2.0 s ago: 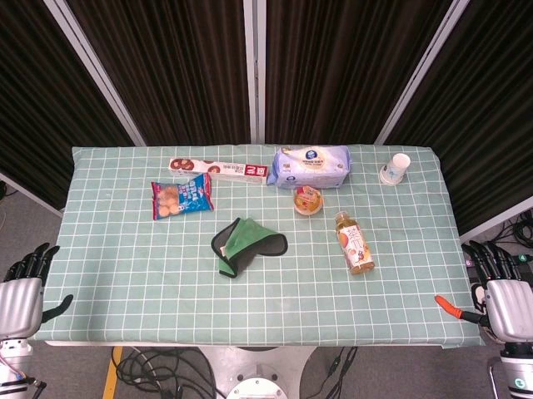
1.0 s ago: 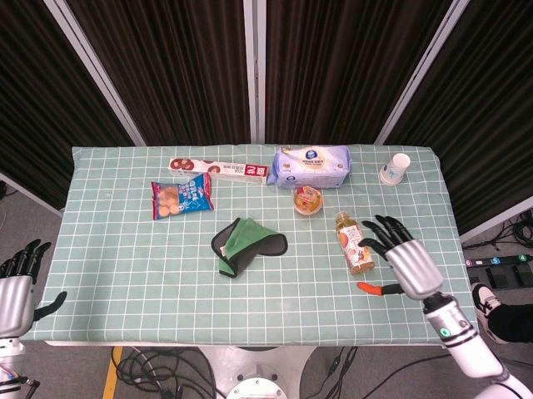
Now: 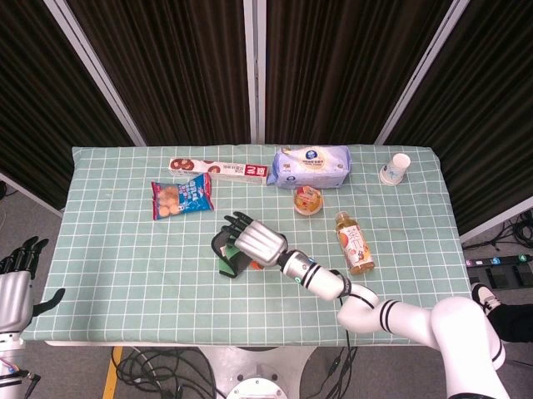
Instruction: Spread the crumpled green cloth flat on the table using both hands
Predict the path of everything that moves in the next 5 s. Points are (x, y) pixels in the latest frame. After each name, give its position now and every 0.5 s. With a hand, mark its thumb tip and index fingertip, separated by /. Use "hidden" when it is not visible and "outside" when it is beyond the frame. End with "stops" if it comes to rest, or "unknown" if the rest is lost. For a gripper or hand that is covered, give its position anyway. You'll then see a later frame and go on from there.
green cloth: (246, 244) (246, 244) (246, 244) (244, 246) (256, 234) (252, 237) (268, 244) (261, 243) stops
left hand: (63, 290)/(47, 241) (62, 291)/(46, 242) (61, 290)/(43, 241) (96, 278)/(82, 228) (157, 268)/(153, 219) (184, 257)/(182, 210) (183, 260)/(182, 214) (203, 260)/(200, 220) (223, 258)/(219, 239) (237, 262)/(233, 250) (243, 263)/(236, 249)
right hand: (252, 264)/(228, 244) (240, 261)/(219, 242) (233, 259)/(217, 242) (243, 237)/(236, 229) (263, 211)/(257, 203) (252, 223)/(244, 215) (271, 218)/(262, 211) (264, 218)/(256, 211) (257, 216)/(250, 209) (255, 215)/(248, 209) (253, 215)/(246, 209)

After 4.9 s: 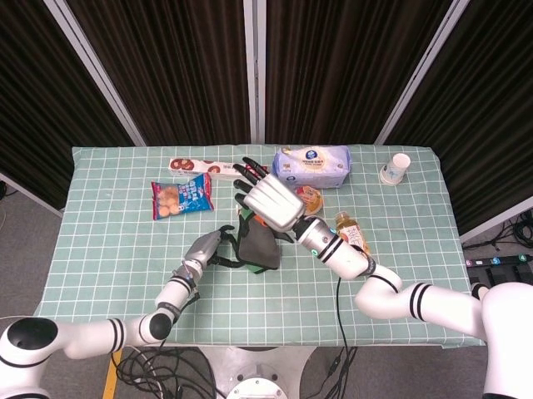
green cloth: (260, 241) (257, 242) (251, 238) (250, 230) (254, 212) (244, 204) (233, 228) (233, 254) (236, 264) (240, 271) (242, 276)
left hand: (242, 264)/(236, 250) (247, 255)/(236, 243) (231, 252)/(227, 242) (216, 247)/(212, 241) (197, 219)/(193, 212) (181, 209)/(176, 202) (182, 248)/(180, 241) (184, 282)/(183, 276) (188, 297)/(185, 291) (198, 310)/(198, 285) (203, 313)/(205, 275)
right hand: (254, 215)/(247, 209) (248, 216)/(242, 209) (255, 216)/(249, 207) (272, 217)/(265, 209) (281, 195)/(275, 186) (278, 197)/(270, 188) (279, 236)/(270, 230) (281, 267)/(271, 261) (282, 284)/(273, 280) (285, 294)/(276, 290) (286, 313)/(269, 288)

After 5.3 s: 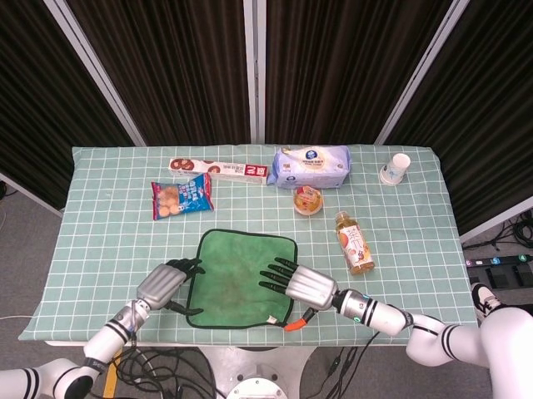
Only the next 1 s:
left hand: (202, 310)/(204, 272) (182, 286)/(193, 245) (124, 253)/(119, 210)
right hand: (285, 328)/(260, 283) (297, 300)/(272, 252) (378, 244)/(368, 200)

